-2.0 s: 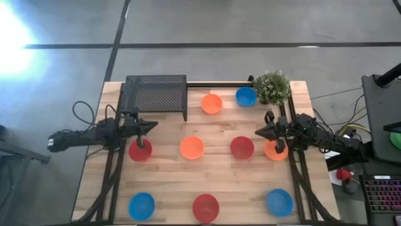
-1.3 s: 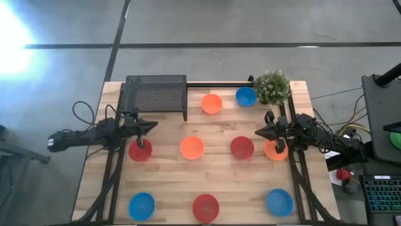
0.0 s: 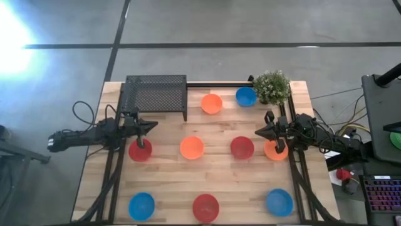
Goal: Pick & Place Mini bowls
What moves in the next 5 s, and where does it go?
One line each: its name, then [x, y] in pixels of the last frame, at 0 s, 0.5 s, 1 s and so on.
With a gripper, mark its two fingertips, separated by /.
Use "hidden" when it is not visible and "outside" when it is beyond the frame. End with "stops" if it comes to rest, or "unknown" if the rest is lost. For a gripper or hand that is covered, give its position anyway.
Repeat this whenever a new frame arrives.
robot's left gripper: [159, 124]/[159, 124] [159, 124]/[159, 124] [159, 124]/[159, 124] [159, 124]/[159, 124] [153, 118]/[153, 118] [151, 114]/[151, 114] [148, 126]/[148, 126] [150, 138]/[150, 138] [147, 142]/[150, 144] [149, 148]/[152, 149] [150, 150]/[154, 152]
robot's right gripper: [255, 133]/[255, 133] [255, 131]/[255, 131] [261, 125]/[261, 125] [267, 114]/[267, 114] [264, 106]/[264, 106] [259, 99]/[259, 99] stops

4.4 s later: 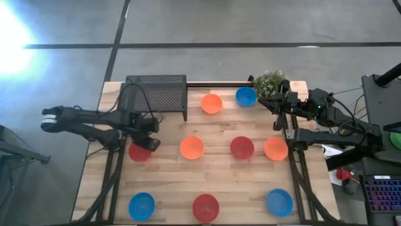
red mini bowl: [140, 150] [140, 150] [139, 149] [142, 142] [149, 124] [142, 111] [135, 99] [131, 91] stops
robot's left gripper: [147, 147]/[151, 149] [150, 150]/[153, 151] [150, 153]/[152, 154] [153, 150]/[153, 150] [154, 129]/[154, 129] [148, 112]/[148, 112] [143, 97]/[143, 97] [143, 95]/[143, 95] [143, 95]/[143, 95] [142, 95]/[143, 95] [142, 92]/[145, 93]

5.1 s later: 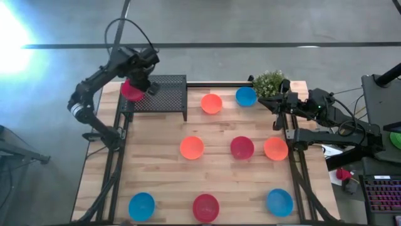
robot's left gripper: [142, 89]/[144, 90] [139, 74]/[141, 76] [152, 86]/[153, 87] [156, 93]/[156, 93] [162, 107]/[162, 107] [161, 126]/[161, 126] [164, 130]/[164, 130] [169, 137]/[172, 139] [177, 141]/[180, 142] [179, 144]/[182, 146] [181, 144]/[184, 146]
robot's right gripper: [257, 99]/[257, 99] [259, 89]/[259, 89] [257, 94]/[257, 94] [258, 96]/[258, 96] [249, 102]/[249, 102] [249, 103]/[249, 103] [242, 110]/[242, 110] [243, 110]/[243, 110] stops

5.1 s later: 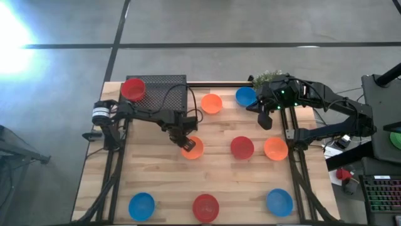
orange mini bowl: [192, 148] [185, 130] [179, 113] [172, 96] [160, 85] [159, 87] stops
robot's left gripper: [181, 144]/[184, 146] [181, 144]/[181, 145] [179, 124]/[179, 124] [161, 92]/[161, 92] [148, 78]/[148, 78] [153, 81]/[153, 81] [152, 83]/[152, 83] [149, 81]/[149, 81] [149, 82]/[149, 82] [150, 81]/[150, 81] [148, 79]/[150, 81]

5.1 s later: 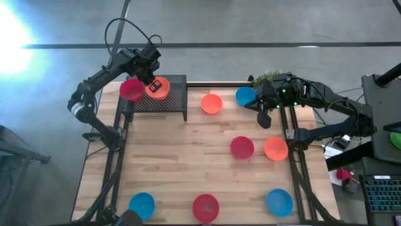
robot's left gripper: [148, 79]/[150, 81] [159, 79]/[161, 82] [150, 87]/[152, 89] [145, 87]/[147, 90] [149, 78]/[151, 81] [149, 74]/[151, 77] stops
robot's right gripper: [244, 107]/[244, 107] [244, 107]/[244, 107] [244, 107]/[244, 107] [244, 107]/[244, 107] [245, 102]/[245, 102] [247, 90]/[247, 90] [238, 98]/[238, 98] [240, 101]/[240, 101] [237, 99]/[241, 98] [234, 100]/[239, 98] [234, 103]/[239, 101]

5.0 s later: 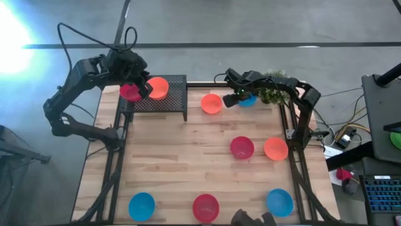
blue mini bowl: [246, 97] [246, 96] [244, 95] [234, 97] [217, 118] [208, 132] [202, 141] stops
robot's left gripper: [149, 74]/[151, 77] [149, 74]/[151, 76] [149, 74]/[151, 76] [149, 74]/[151, 76] [149, 74]/[151, 76] [149, 74]/[151, 76] [149, 74]/[151, 77] [149, 74]/[151, 77] [150, 75]/[152, 78] [150, 78]/[152, 81] [158, 95]/[159, 99]
robot's right gripper: [234, 103]/[239, 101] [236, 102]/[237, 102] [234, 98]/[234, 98] [229, 102]/[229, 102] [221, 132]/[221, 132] [211, 141]/[211, 141] [208, 150]/[208, 150] [208, 151]/[208, 151] [208, 153]/[207, 150] [208, 148]/[206, 143] [224, 131]/[222, 126]

